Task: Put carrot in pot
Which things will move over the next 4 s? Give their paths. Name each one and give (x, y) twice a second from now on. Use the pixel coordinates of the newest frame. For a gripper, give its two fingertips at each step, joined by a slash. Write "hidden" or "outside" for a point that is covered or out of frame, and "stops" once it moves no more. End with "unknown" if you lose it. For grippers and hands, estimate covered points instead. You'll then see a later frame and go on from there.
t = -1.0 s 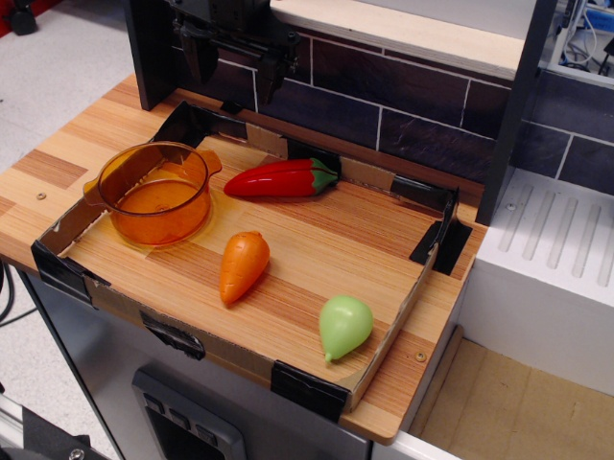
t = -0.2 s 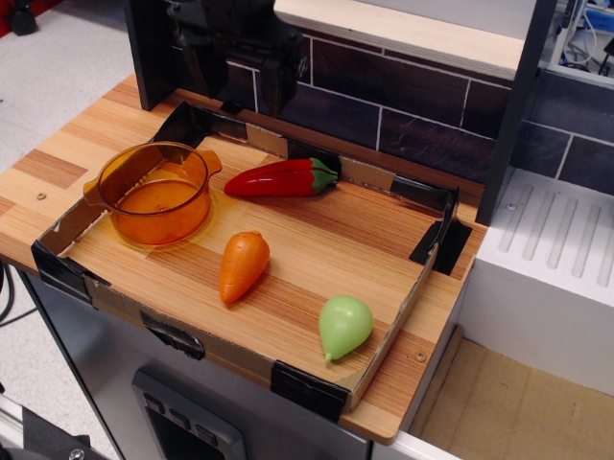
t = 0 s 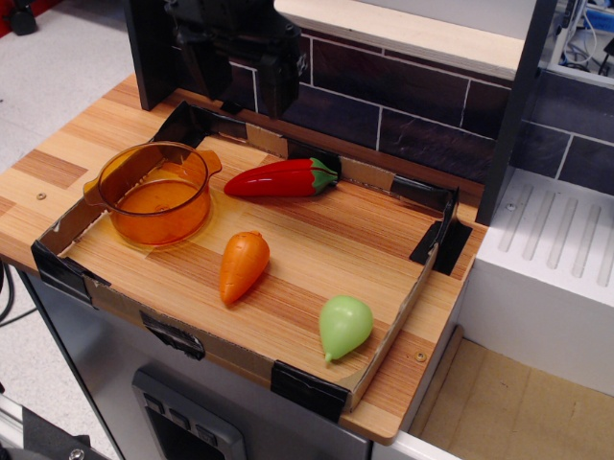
orange toy carrot: (244, 265) (244, 265) (244, 265) (244, 265) (246, 266) (219, 189) (194, 139) (166, 161) (174, 182)
black robot gripper: (215, 100)/(276, 118) (205, 169)/(269, 191) (216, 218)/(282, 237) (213, 238)/(278, 262) (224, 263)/(280, 284) (197, 182)/(252, 200) (170, 136)/(224, 149) (142, 153)/(196, 166) (134, 145)/(201, 157)

